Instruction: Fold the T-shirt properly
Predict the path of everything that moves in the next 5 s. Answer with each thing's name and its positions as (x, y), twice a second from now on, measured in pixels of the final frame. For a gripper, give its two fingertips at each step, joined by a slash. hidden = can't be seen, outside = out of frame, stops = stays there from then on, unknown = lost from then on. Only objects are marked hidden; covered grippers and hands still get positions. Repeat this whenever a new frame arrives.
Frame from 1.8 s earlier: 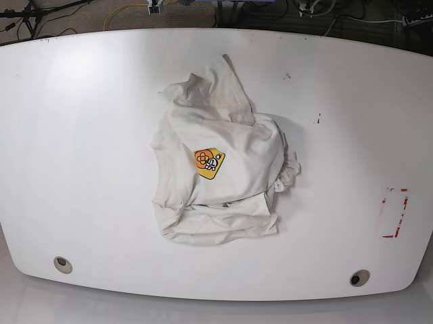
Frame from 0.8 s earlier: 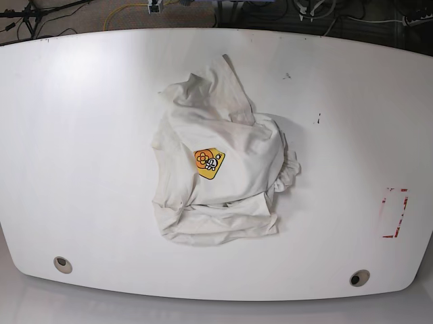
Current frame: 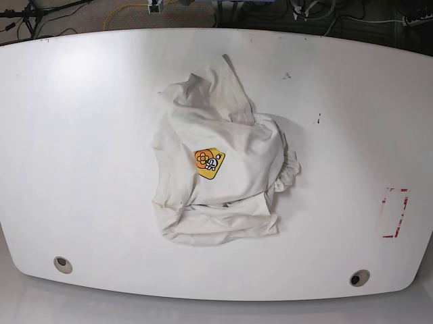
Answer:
robot's left gripper: outside (305, 1)/outside (302, 4)/(290, 2) (300, 6)/(286, 4) (300, 6)/(291, 4) (303, 7)/(292, 6) (302, 14)/(289, 12) (301, 10)/(287, 9) (303, 3)/(289, 1) (303, 6)/(289, 4) outside

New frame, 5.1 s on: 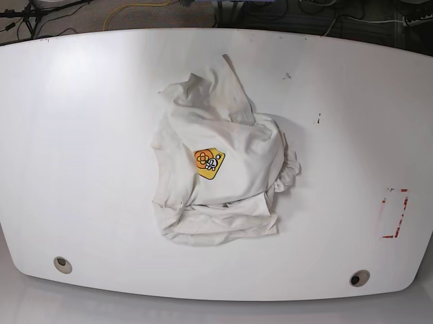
robot's left gripper: outside outside outside outside outside outside (330, 0)/outside (342, 16)/(323, 14) (348, 27)/(329, 24) (351, 39)/(332, 37) (353, 56)/(334, 54)
robot's right gripper: outside outside outside outside outside outside outside outside/(135, 1) (139, 5)/(134, 5) (140, 26)/(136, 27) (138, 49)/(133, 50)

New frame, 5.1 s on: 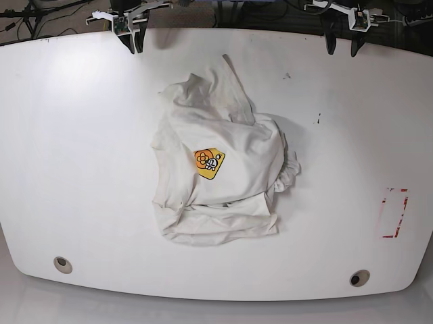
robot's left gripper: (353, 58)/(334, 56) (354, 70)/(334, 68) (354, 77)/(335, 75) (353, 80)/(331, 78) (351, 85)/(329, 84) (347, 85)/(325, 83) (353, 86)/(332, 85) (360, 88)/(339, 87) (357, 89)/(335, 87) (354, 88)/(332, 87) (347, 97)/(325, 95)
robot's right gripper: (138, 54)/(133, 55) (142, 76)/(137, 76) (147, 102)/(142, 103) (156, 124)/(145, 127) (169, 133)/(144, 140) (180, 141)/(153, 149) (178, 136)/(153, 144) (175, 135)/(149, 144) (178, 137)/(153, 146) (186, 132)/(162, 141) (189, 133)/(165, 142)

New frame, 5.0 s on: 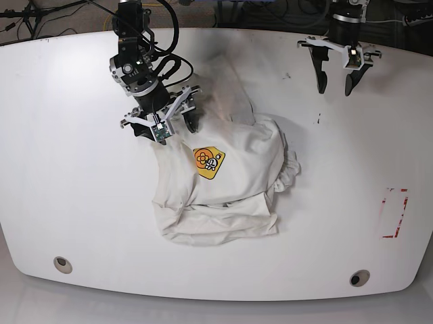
robot's left gripper: (347, 97)/(325, 95) (332, 106)/(309, 101) (335, 101)/(311, 97) (335, 98)/(311, 95) (336, 100)/(312, 96) (337, 102)/(313, 98) (338, 103)/(313, 99) (338, 105)/(314, 101) stops
robot's right gripper: (189, 133)/(165, 142) (186, 135)/(161, 144) (184, 136)/(159, 145) (205, 134)/(181, 145) (213, 130)/(194, 139) (207, 139)/(191, 147) (204, 159)/(185, 168) (200, 160)/(182, 169) (202, 175)/(183, 184) stops

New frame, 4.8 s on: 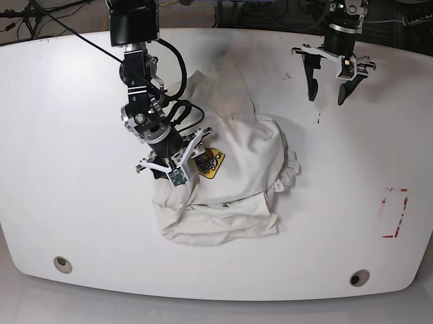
robot's right gripper: (202, 175)/(184, 183) (202, 176)/(184, 184) (202, 183)/(183, 191) (200, 186)/(197, 188) (196, 186)/(195, 186) (189, 199)/(188, 199) (173, 174)/(172, 174) (175, 178)/(173, 179) (168, 177)/(140, 181) (160, 160)/(138, 158) (168, 145)/(149, 141)

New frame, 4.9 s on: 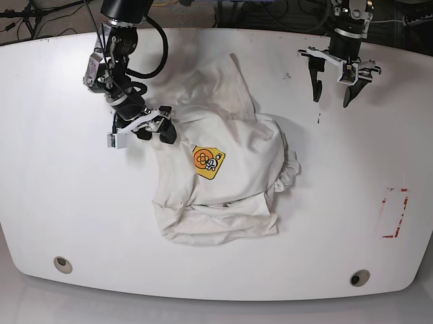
white T-shirt with yellow logo: (219, 159) (219, 159) (219, 159) (219, 159) (219, 159) (219, 159) (218, 159) (217, 159) (213, 158) (207, 158) (207, 158)
robot's left gripper: (344, 109)/(319, 104) (344, 112)/(319, 108) (345, 112)/(320, 108) (345, 114)/(320, 110) (348, 129)/(314, 124) (339, 153)/(304, 152) (333, 168)/(301, 169) (315, 174)/(283, 170) (304, 167)/(273, 162) (292, 166)/(261, 158) (271, 162)/(269, 162)
robot's right gripper: (169, 145)/(150, 141) (172, 145)/(154, 140) (173, 151)/(156, 146) (176, 144)/(172, 144) (170, 143)/(169, 143) stops

